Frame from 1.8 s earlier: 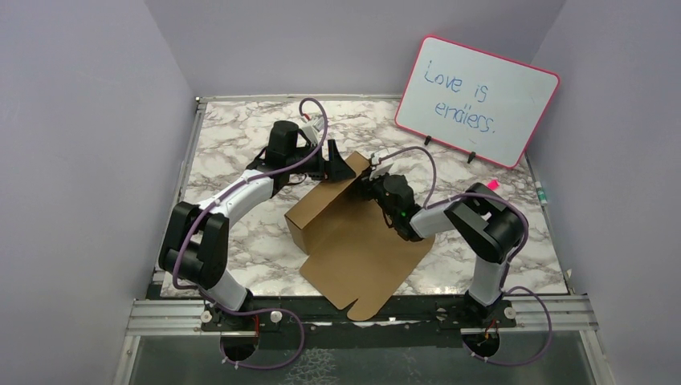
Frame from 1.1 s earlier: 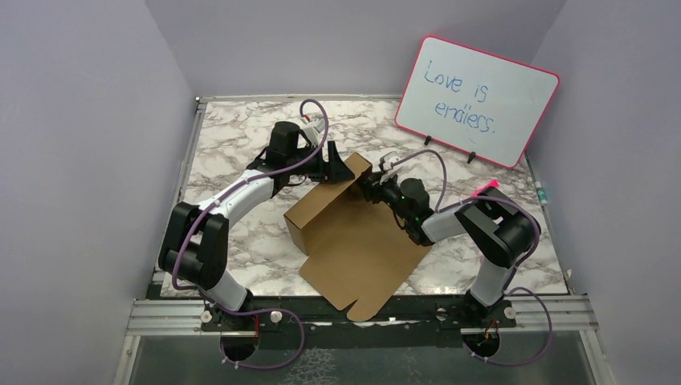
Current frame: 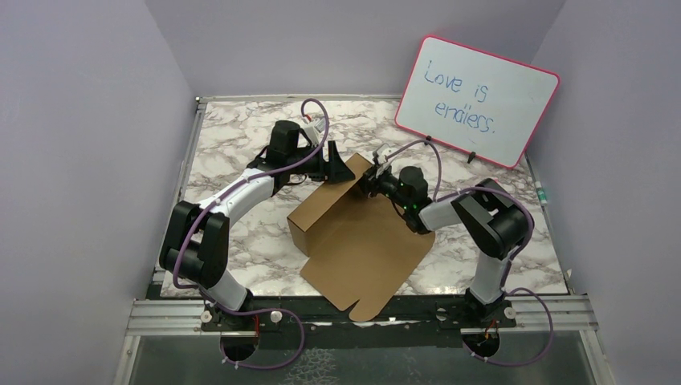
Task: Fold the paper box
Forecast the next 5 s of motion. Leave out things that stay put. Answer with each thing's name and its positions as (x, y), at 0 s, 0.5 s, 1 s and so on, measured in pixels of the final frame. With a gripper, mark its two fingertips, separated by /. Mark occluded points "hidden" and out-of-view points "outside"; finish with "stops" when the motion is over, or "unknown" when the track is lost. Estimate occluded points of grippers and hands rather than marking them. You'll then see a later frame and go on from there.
robot's left gripper: (341, 175)/(354, 176) (341, 175)/(354, 176) (342, 176)/(354, 176) (342, 174)/(355, 175) (340, 169)/(353, 170) (340, 170)/(353, 171) (340, 176)/(353, 177) (331, 171)/(348, 174) (335, 160)/(360, 172) (333, 175)/(354, 190) (330, 174)/(343, 185)
robot's right gripper: (352, 174)/(358, 168) (357, 179)/(363, 173) (357, 172)/(358, 170) (355, 169)/(356, 168) (352, 166)/(355, 164) (352, 167)/(358, 165) (352, 174)/(365, 167) (356, 186)/(376, 173) (385, 185)/(413, 175) (419, 178)/(450, 177) (422, 180)/(454, 180)

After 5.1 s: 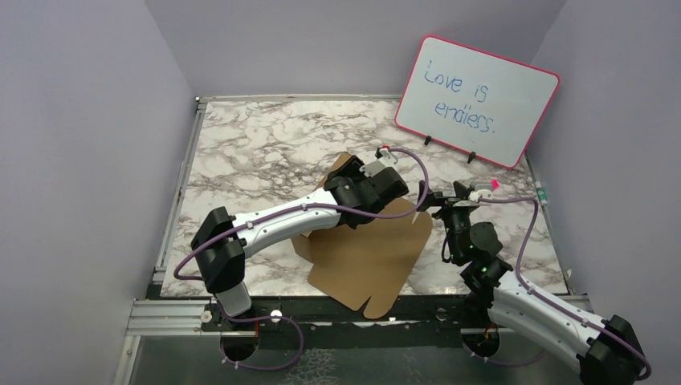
brown cardboard box: (362, 235) (343, 214) (334, 205) (320, 199) (305, 214) (305, 214) (304, 214) (307, 215) (321, 217) (331, 207) (334, 195)
robot's left gripper: (330, 174)/(342, 184) (304, 169)/(314, 174) (277, 169)/(289, 170) (251, 182)/(267, 180) (261, 211)/(278, 205) (269, 207)/(289, 198) (253, 188)/(278, 180) (245, 191)/(272, 185) (237, 189)/(265, 183) (236, 186)/(264, 182) (240, 175)/(269, 173)
robot's right gripper: (423, 180)/(454, 180) (425, 179)/(456, 179) (406, 178)/(436, 172) (398, 183)/(428, 176) (389, 179)/(418, 168) (363, 172)/(389, 153) (322, 182)/(345, 161) (298, 179)/(320, 161) (317, 171)/(318, 170) (332, 150)/(332, 150) (324, 145)/(324, 141)

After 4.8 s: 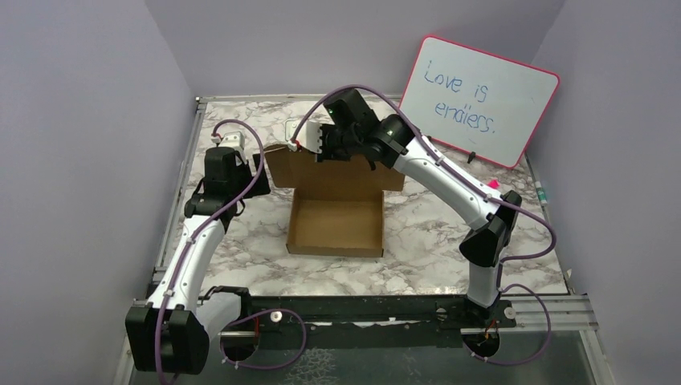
brown cardboard box: (335, 199) (333, 190) (331, 183) (333, 184) (335, 185) (336, 185) (336, 184) (336, 182) (336, 178) (332, 176) (333, 173)
robot's left gripper: (237, 183)/(266, 179) (241, 160)/(270, 161) (238, 154)/(267, 162) (252, 153)/(274, 164) (265, 155)/(277, 165) (267, 154)/(281, 166) (268, 144)/(281, 163) (276, 147)/(283, 161) (280, 155)/(280, 155) (278, 149)/(278, 149) (282, 145)/(282, 145)
robot's right gripper: (326, 147)/(326, 146) (332, 149)/(335, 130) (390, 148)/(405, 122) (385, 152)/(393, 130) (384, 146)/(387, 136) (384, 150)/(388, 139) (392, 148)/(395, 139) (391, 145)/(392, 143) (390, 145)/(390, 144) (383, 142)/(384, 142) (380, 144)/(381, 143)

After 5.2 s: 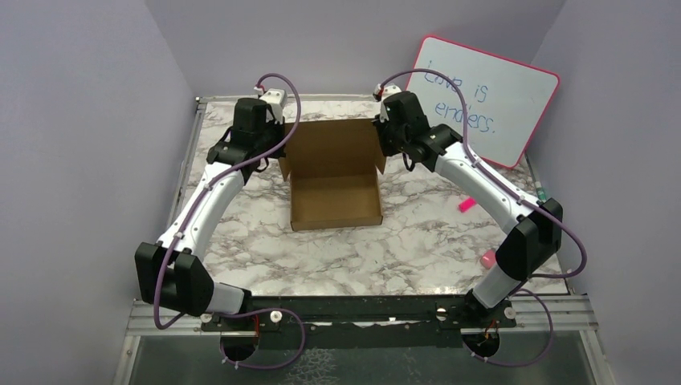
brown cardboard box: (334, 172) (332, 169) (334, 166) (333, 167) (333, 173) (334, 184) stops
robot's left gripper: (285, 143)/(285, 143) (286, 137)/(287, 137) (288, 134)/(290, 134) (289, 136)/(291, 136) (289, 154)/(292, 154) (285, 178)/(297, 177) (271, 187)/(297, 187) (253, 156)/(285, 155) (266, 159)/(292, 158) (273, 191)/(296, 191) (276, 202)/(298, 200)
robot's right gripper: (381, 144)/(382, 143) (378, 140)/(378, 140) (377, 139)/(378, 139) (376, 141)/(377, 141) (375, 157)/(379, 158) (367, 173)/(384, 175) (365, 182)/(394, 180) (377, 145)/(408, 140) (367, 151)/(396, 145) (372, 183)/(399, 176) (372, 195)/(398, 189)

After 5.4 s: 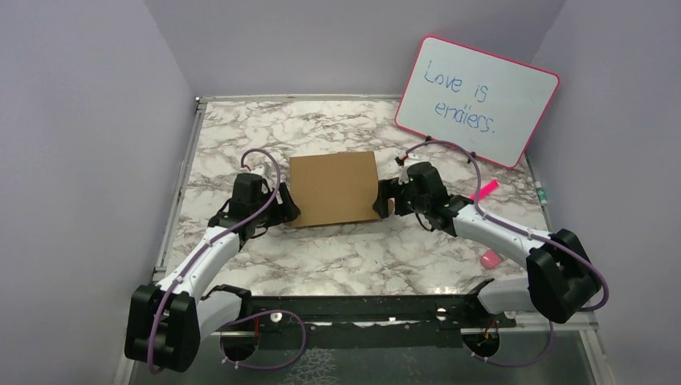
robot's left gripper: (278, 215)/(299, 210) (273, 188)/(295, 183) (283, 199)/(302, 195) (288, 205)/(301, 203) (295, 205)/(304, 203) (288, 200)/(300, 198) (295, 201)/(300, 200) (276, 171)/(290, 170) (243, 166)/(275, 164) (244, 178)/(275, 174) (244, 179)/(275, 177)
robot's right gripper: (375, 205)/(399, 199) (372, 180)/(395, 175) (374, 197)/(390, 195) (375, 199)/(385, 197) (380, 195)/(390, 194) (380, 198)/(389, 197) (379, 199)/(387, 197) (379, 189)/(394, 182) (351, 224)/(364, 197) (342, 238)/(346, 209) (340, 226)/(343, 203)

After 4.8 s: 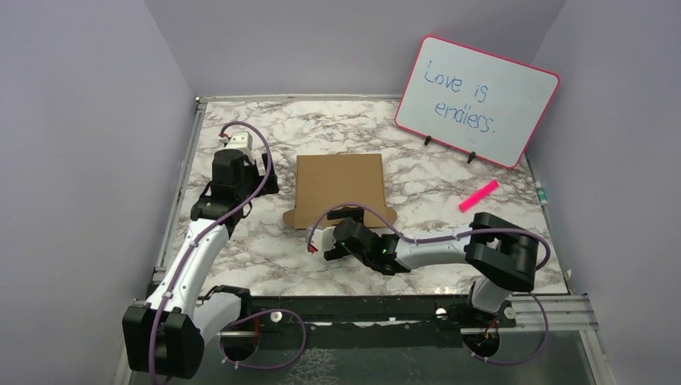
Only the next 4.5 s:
robot's left gripper: (244, 179)/(275, 176) (246, 179)/(276, 177) (249, 175)/(278, 173) (239, 152)/(271, 151) (233, 144)/(266, 143) (249, 178)/(276, 177) (281, 208)/(293, 206) (295, 205)/(303, 202) (301, 201)/(310, 199) (287, 188)/(305, 186)
robot's right gripper: (341, 233)/(344, 207) (341, 215)/(342, 208) (342, 205)/(342, 204) (334, 198)/(335, 197) (338, 177)/(338, 176) (337, 176)/(338, 174) (337, 176)/(337, 174) (336, 180)/(336, 178) (335, 179)/(335, 176) (338, 190)/(341, 173)

